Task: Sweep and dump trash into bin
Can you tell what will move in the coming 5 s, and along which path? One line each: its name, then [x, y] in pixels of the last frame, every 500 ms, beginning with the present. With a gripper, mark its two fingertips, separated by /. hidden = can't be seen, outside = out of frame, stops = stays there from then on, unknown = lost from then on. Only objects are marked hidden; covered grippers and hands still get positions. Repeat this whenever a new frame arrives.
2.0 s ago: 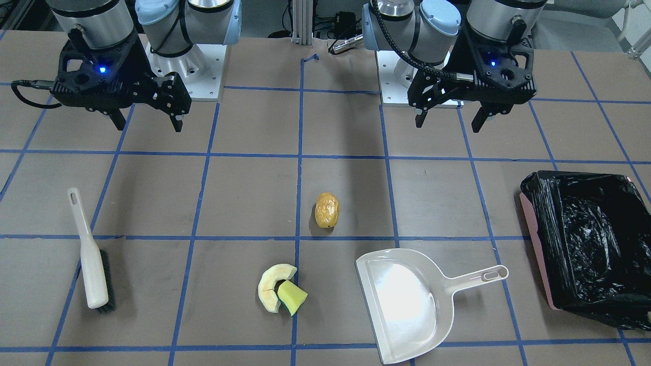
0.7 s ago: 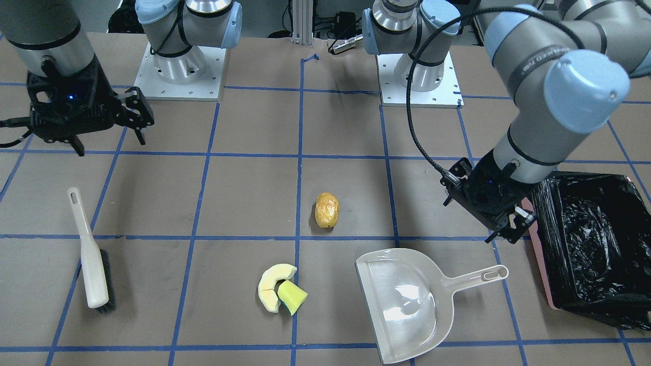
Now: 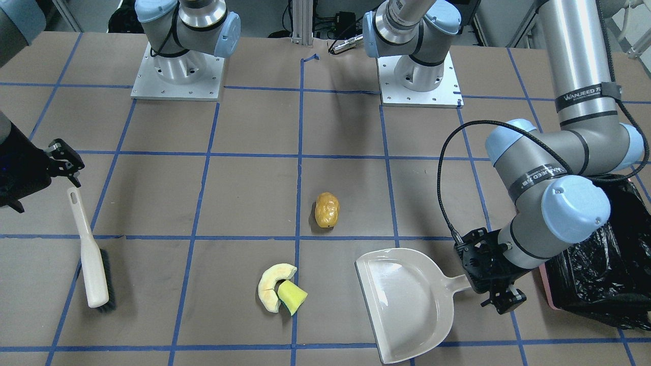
white hand brush: [93, 260] [93, 260] [93, 260] [93, 260] [93, 260] [93, 260] [94, 261] [95, 264] [102, 267] [151, 272] [200, 277]
white dustpan: [413, 300] [413, 300] [413, 300] [413, 300] [413, 300] [411, 300] [411, 300] [410, 298] [410, 295] [407, 293] [404, 290]
robot's left gripper: [482, 302]/[461, 262] [472, 311]/[453, 272] [463, 308]/[446, 270] [456, 307]/[441, 272] [448, 300]/[439, 277] [442, 291]/[440, 287] [442, 291]/[441, 287] [442, 291]/[440, 287] [441, 290]/[440, 286] [435, 285]/[434, 281] [434, 284]/[433, 281]
robot's right gripper: [76, 186]/[24, 209] [91, 212]/[45, 235] [97, 210]/[55, 233] [93, 206]/[53, 229] [98, 205]/[62, 226] [89, 206]/[59, 223] [86, 208]/[68, 218] [84, 209]/[72, 215] [94, 212]/[81, 216] [148, 216]/[136, 219] [203, 216]/[192, 218]

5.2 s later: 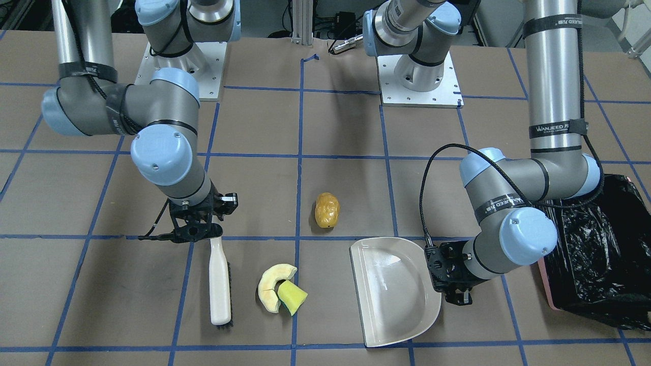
white hand brush: [219, 279] [257, 280] [296, 281] [332, 281] [356, 278] [352, 273] [319, 267] [306, 242] [297, 213] [296, 197] [302, 190]
white dustpan: [403, 289] [403, 289] [403, 289] [403, 289] [403, 289] [401, 279] [398, 261] [396, 244] [394, 227] [393, 220] [394, 219]
pale curved food piece: [273, 286] [299, 284] [325, 283] [352, 281] [383, 280] [396, 271] [393, 254] [391, 238] [389, 222] [389, 215] [389, 214]
yellow-green sponge: [292, 297] [316, 293] [340, 288] [366, 286] [398, 290] [412, 285] [408, 268] [405, 252] [403, 235] [402, 227] [403, 226]
robot's left gripper: [435, 285]/[434, 281] [436, 284]/[435, 280] [436, 284]/[435, 280] [436, 283]/[435, 280] [436, 283]/[435, 279] [437, 281]/[436, 277] [433, 264]/[432, 260] [428, 240]/[427, 236] [424, 225]/[424, 221] stops
robot's right gripper: [221, 218]/[210, 219] [255, 222]/[244, 223] [297, 223]/[286, 223] [343, 220]/[332, 220] [374, 219]/[363, 218] [370, 213]/[359, 212] [332, 205]/[320, 203] [315, 180]/[303, 178] [308, 158]/[298, 156] [320, 146]/[310, 143] [322, 145]/[312, 142]

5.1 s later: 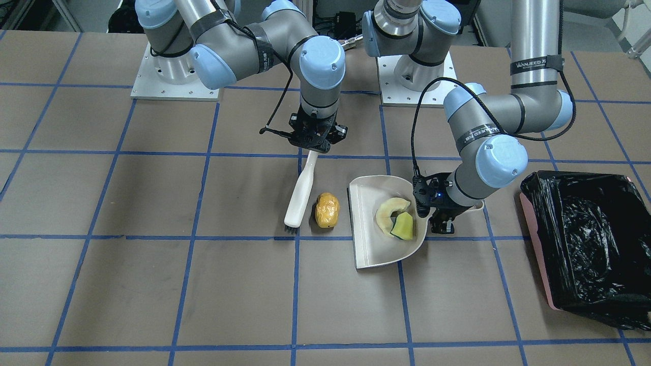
white hand brush: [302, 189] [322, 196] [343, 204] [348, 211] [292, 219] [236, 227] [133, 246] [74, 260] [57, 271] [61, 276] [67, 278]
white dustpan: [394, 219] [394, 219] [394, 220] [395, 221] [404, 225] [413, 229] [461, 230] [540, 220] [609, 204] [639, 189] [647, 177]
golden-brown potato: [327, 210] [343, 221] [360, 231] [375, 241] [385, 245] [395, 250] [451, 253] [541, 243] [616, 227] [643, 214] [623, 237]
pale curved food piece: [390, 213] [390, 214] [391, 215] [393, 216] [401, 219] [410, 222] [454, 221] [528, 208] [595, 192] [630, 179] [615, 197]
yellow-green sponge: [403, 226] [405, 226] [407, 227] [410, 228] [419, 231] [427, 234] [477, 233] [556, 217] [610, 203] hidden hidden
robot's left gripper: [425, 220]/[424, 216] [424, 219]/[424, 215] [424, 218]/[423, 215] [425, 220]/[425, 216] [426, 220]/[425, 217] [442, 226]/[441, 222] [481, 227]/[480, 223] [553, 211]/[550, 207] [633, 186]/[630, 183] outside outside
robot's right gripper: [322, 145]/[313, 143] [336, 154]/[326, 151] [363, 161]/[354, 158] [382, 161]/[372, 159] [352, 160]/[341, 158] [266, 160]/[253, 158] [159, 178]/[145, 177] [99, 192]/[84, 192] [67, 204]/[52, 204] [82, 218]/[69, 217] [92, 219]/[79, 218]

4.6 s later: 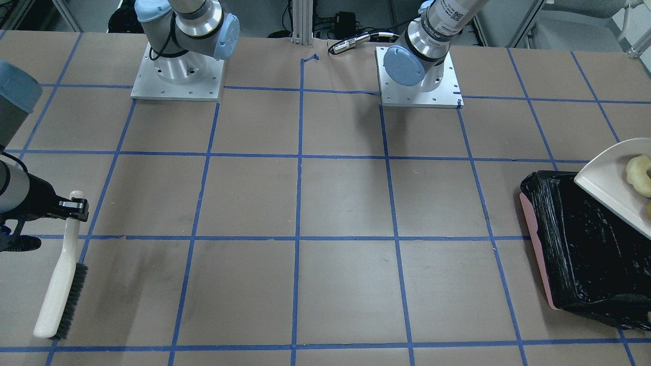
white hand brush: [62, 278] [69, 279] [75, 280] [79, 280] [82, 275] stops
white dustpan: [647, 185] [647, 174] [646, 170] [645, 182] [605, 205] [538, 234] [456, 265] [439, 276] [421, 286] [414, 292] [413, 293]
golden-brown potato: [650, 210] [613, 247] [585, 273] [577, 277] stops
pale curved food piece: [640, 176] [606, 205] [581, 232] [577, 257] hidden hidden [577, 259] stops
yellow-green sponge: hidden hidden [631, 225] [618, 261] stops
robot's left gripper: outside outside outside outside outside [575, 232]/[573, 227] [491, 265]/[490, 261] [454, 281]/[453, 277] [449, 287]/[448, 283] [450, 293]/[446, 278] [455, 294]/[450, 276]
robot's right gripper: [86, 218]/[73, 217] [92, 219]/[80, 219] [95, 222]/[83, 222] [99, 223]/[88, 222] [103, 225]/[75, 224] [94, 222]/[51, 221] [83, 206]/[28, 203] [159, 187]/[103, 186] [170, 165]/[114, 164] [174, 146]/[120, 146] [174, 145]/[120, 145]

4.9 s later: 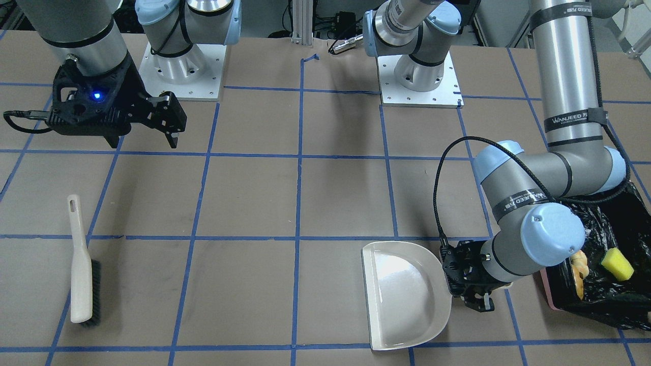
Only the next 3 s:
robot's left gripper: [454, 295]/[449, 277] [441, 264]/[429, 245] [448, 204]/[416, 184] [477, 149]/[425, 136] [474, 135]/[422, 125] [474, 133]/[422, 124] [475, 129]/[423, 121]

